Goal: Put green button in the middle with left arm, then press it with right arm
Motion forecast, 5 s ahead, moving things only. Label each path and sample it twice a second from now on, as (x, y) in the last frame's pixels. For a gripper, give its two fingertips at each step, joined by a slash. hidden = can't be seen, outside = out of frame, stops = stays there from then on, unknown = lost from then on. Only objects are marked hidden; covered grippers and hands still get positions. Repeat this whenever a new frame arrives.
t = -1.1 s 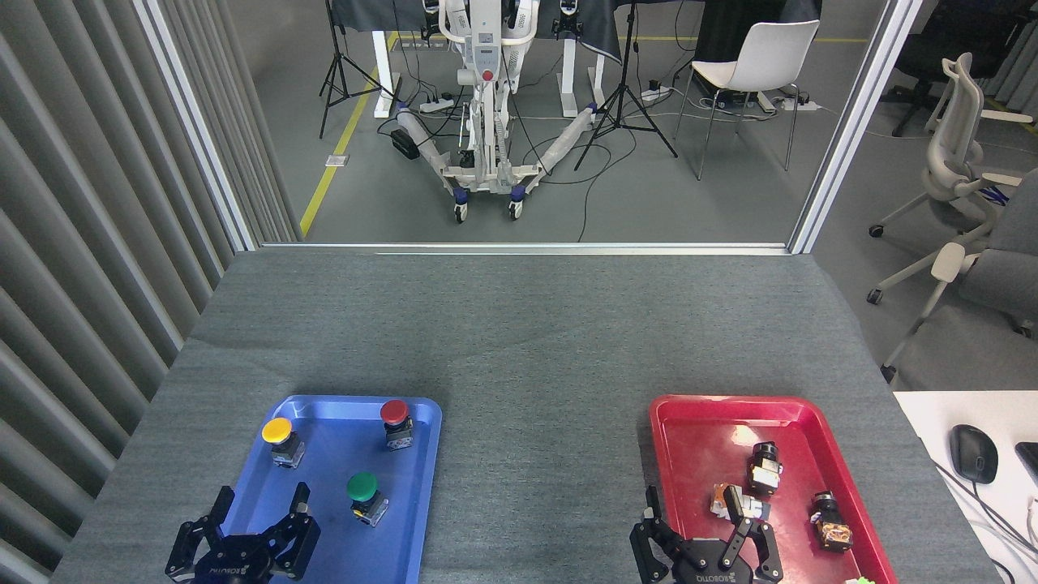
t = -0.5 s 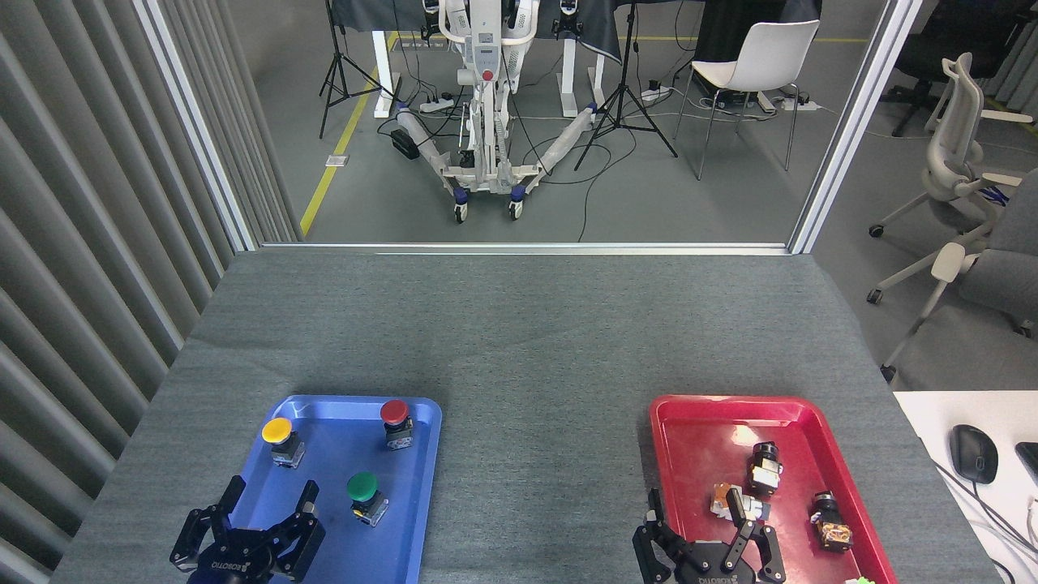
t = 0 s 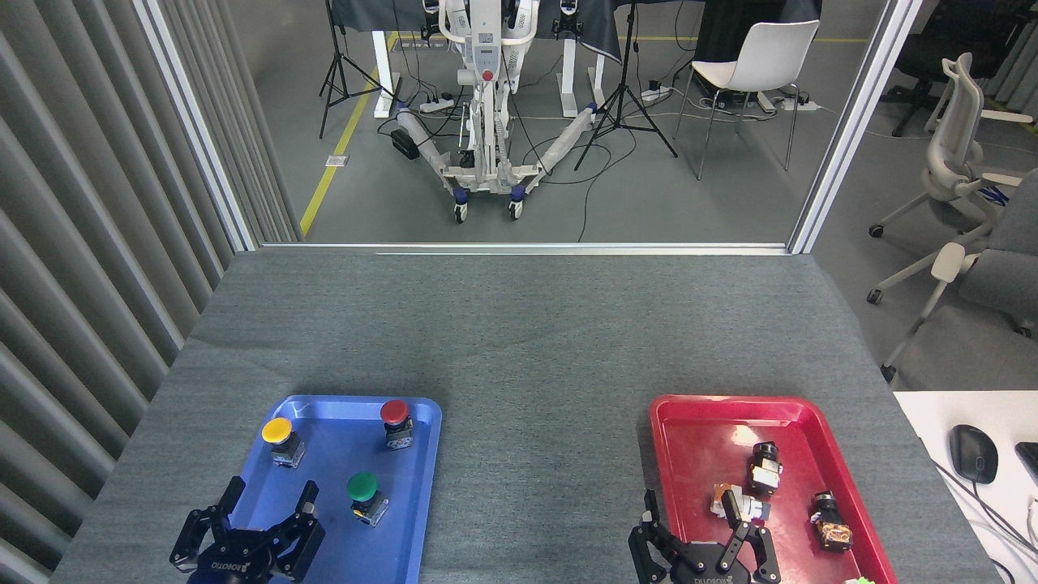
green push button: (367, 498) (367, 498) (367, 498) (367, 498) (367, 498) (367, 498) (383, 483) (452, 467) (564, 479) (555, 480) (555, 480)
robot's left gripper: (241, 473)/(308, 476) (241, 472)/(308, 476) (240, 472)/(308, 476) (248, 472)/(315, 478) (337, 493)/(392, 514) (345, 487)/(396, 503) (378, 488)/(378, 488) (468, 441)/(468, 441) (555, 462)/(582, 481) (537, 429)/(588, 470) (321, 447)/(385, 461)
robot's right gripper: (724, 490)/(652, 490) (721, 489)/(649, 489) (722, 489)/(650, 489) (725, 490)/(652, 490) (725, 489)/(653, 489) (723, 489)/(651, 489) (722, 490)/(651, 489) (722, 489)/(650, 489) (720, 489)/(649, 489) (712, 486)/(648, 486) (659, 464)/(652, 464)

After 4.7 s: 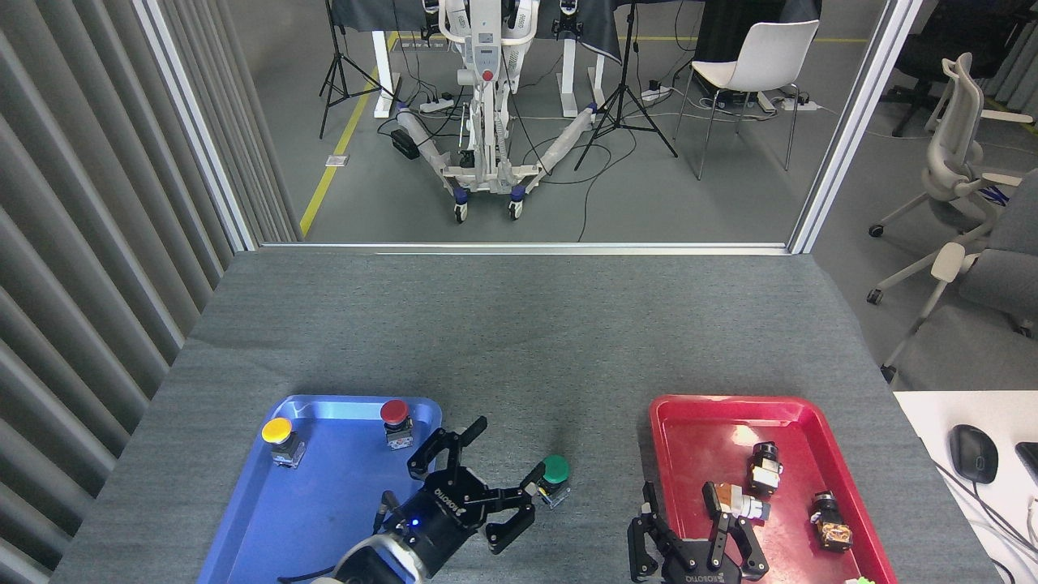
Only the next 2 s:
robot's left gripper: (485, 415)/(539, 455) (262, 468)/(330, 473) (205, 514)/(272, 499) (189, 489)/(257, 475) (182, 487)/(251, 473)
robot's right gripper: (698, 480)/(654, 480) (629, 456)/(629, 456) (560, 455)/(560, 455) (548, 469)/(548, 469) (602, 424)/(535, 441)

